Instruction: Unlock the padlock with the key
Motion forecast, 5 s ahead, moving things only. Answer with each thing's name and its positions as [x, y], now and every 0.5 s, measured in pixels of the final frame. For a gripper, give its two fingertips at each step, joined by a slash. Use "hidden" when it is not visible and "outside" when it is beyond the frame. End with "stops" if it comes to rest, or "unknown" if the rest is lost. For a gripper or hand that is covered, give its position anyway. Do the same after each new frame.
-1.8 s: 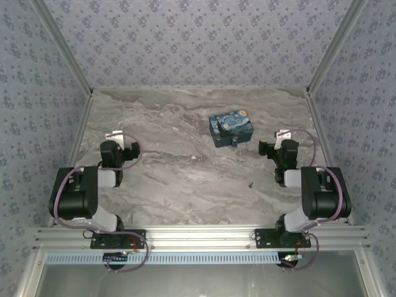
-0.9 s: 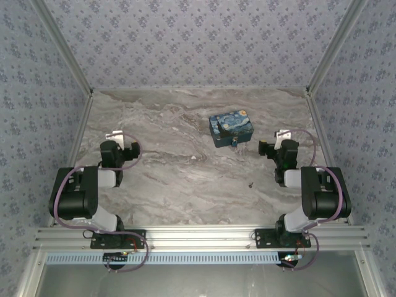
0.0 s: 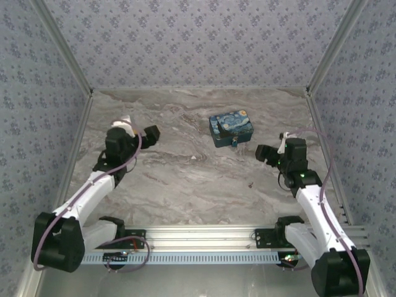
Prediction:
robot's left gripper: [137, 131]/[155, 127] [174, 140]/[190, 137] [179, 143]/[195, 139] [180, 142]/[195, 138] [179, 142]/[195, 138] [179, 142]/[195, 138] [179, 143]/[195, 139] [178, 139]/[194, 135] [184, 128]/[197, 122] [202, 122]/[211, 118] [220, 128]/[225, 126]
robot's right gripper: [260, 148]/[278, 153] [249, 179]/[263, 185] [248, 183]/[257, 186] [247, 183]/[254, 184] [247, 182]/[253, 184] [248, 184]/[253, 185] [249, 183]/[250, 183] [249, 177]/[249, 177] [239, 149]/[240, 149] [234, 139]/[234, 139] [233, 139]/[233, 139]

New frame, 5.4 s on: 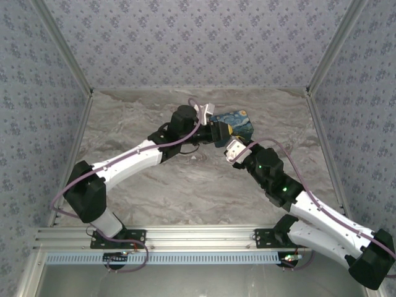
small metal key: hidden hidden hidden [230, 137] [222, 133] [220, 133] [222, 134] [222, 135] [222, 135] [221, 137] [233, 151]
robot's left gripper: [228, 132]/[231, 131] [231, 132]/[232, 132] [232, 132]/[232, 132] [228, 131]/[228, 131] [217, 124]/[217, 124] [218, 130]/[218, 130] [220, 132]/[220, 132] [220, 133]/[220, 133] [220, 133]/[220, 133] [220, 132]/[220, 132] [200, 117]/[213, 121]
robot's right gripper: [233, 139]/[233, 139] [233, 139]/[233, 139] [233, 140]/[233, 139] [228, 151]/[237, 139] [237, 145]/[250, 134] [234, 143]/[238, 134] [223, 145]/[225, 137] [220, 142]/[222, 136] [219, 141]/[220, 138] [220, 139]/[220, 139] [234, 147]/[234, 147]

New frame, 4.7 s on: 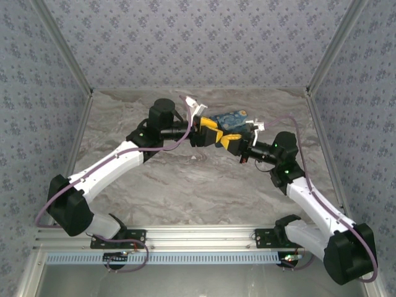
blue Starry Night tin box: [231, 129] [231, 129] [230, 130] [229, 132] [224, 136] [218, 140] stops
small blue padlock: hidden [235, 143] [232, 145] [229, 147] [218, 150] [207, 152] stops
small metal key: [221, 137] [241, 160] hidden hidden hidden hidden hidden hidden hidden hidden hidden
robot's left gripper: [216, 126]/[222, 133] [198, 129]/[213, 128] [206, 137]/[221, 132] [207, 140]/[220, 137] [192, 143]/[205, 139] [181, 140]/[196, 136] [180, 145]/[195, 148] [190, 151]/[202, 155] [196, 152]/[207, 157] [200, 152]/[209, 157] [202, 151]/[211, 156]
robot's right gripper: [222, 140]/[222, 140] [242, 157]/[242, 157] [248, 164]/[248, 164] [248, 165]/[248, 165] [249, 165]/[249, 165] [247, 165]/[247, 165] [232, 156]/[232, 156] [222, 139]/[222, 139] [217, 141]/[217, 141] stops

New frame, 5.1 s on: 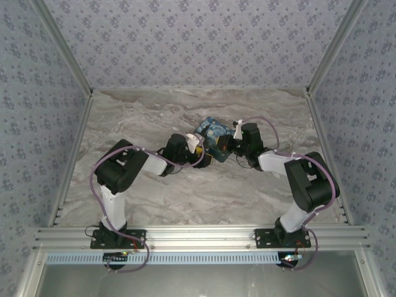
small blue padlock: [206, 151] hidden hidden hidden hidden hidden hidden hidden [217, 150] stops
small metal key: hidden hidden hidden hidden hidden hidden [223, 167] [222, 164] [221, 161] [221, 159] [221, 157]
robot's left gripper: [202, 151]/[212, 157] [204, 151]/[211, 156] [204, 151]/[210, 155] [205, 151]/[209, 154] [204, 154]/[208, 156] [206, 155]/[209, 156] [212, 154]/[214, 154] [214, 153]/[217, 152] [215, 151]/[218, 149] stops
robot's right gripper: [217, 141]/[217, 141] [217, 141]/[217, 141] [217, 141]/[217, 141] [216, 141]/[217, 141] [220, 136]/[220, 136] [229, 161]/[229, 161] [222, 170]/[222, 170] [221, 167]/[221, 167] [222, 164]/[222, 164] [222, 161]/[222, 161] [223, 159]/[223, 159]

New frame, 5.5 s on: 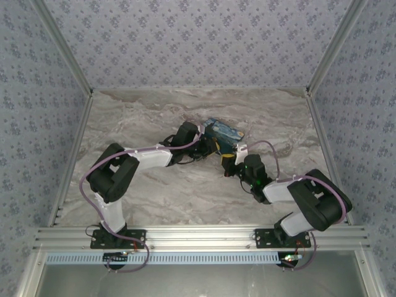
small metal key: [222, 155] [221, 155] [221, 154] [220, 151] [219, 149] [219, 148] [219, 147] [220, 146] [221, 146] stops
robot's right gripper: [222, 156]/[223, 156] [222, 156]/[222, 156] [221, 155]/[222, 155] [221, 152]/[221, 152] [220, 149]/[220, 149] [220, 148]/[220, 148] [220, 148]/[220, 148] [221, 147]/[221, 147] [222, 146]/[222, 146] stops

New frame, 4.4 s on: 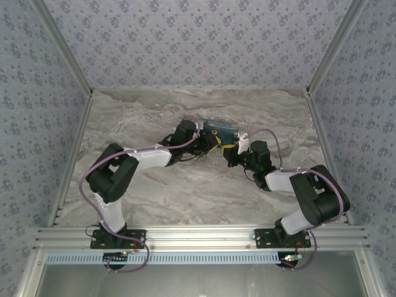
blue Starry Night tin box: [220, 133] [221, 134] [222, 134] [223, 134] [223, 134] [223, 135] [220, 140] stops
small blue padlock: [220, 145] [220, 145] [221, 146] [223, 146] [222, 145] [222, 150] [217, 154] [216, 156] stops
small metal key: [222, 147] [223, 147] [224, 148] [225, 148] [226, 144] [225, 147] [222, 155] [221, 159] [219, 160] stops
robot's left gripper: [217, 145]/[219, 143] [218, 146]/[220, 144] [219, 147]/[221, 145] [221, 146]/[222, 145] [222, 152]/[223, 152] [221, 155]/[222, 154] [209, 156]/[214, 151] [209, 160]/[214, 154] [210, 163]/[214, 156] stops
robot's right gripper: [223, 147]/[223, 147] [224, 148]/[224, 148] [225, 149]/[225, 149] [226, 148]/[226, 148] [228, 139]/[228, 139] [226, 147]/[227, 147] [224, 156]/[224, 156] [222, 161]/[222, 161] [221, 162]/[221, 162] [219, 162]/[220, 162] [219, 164]/[219, 164]

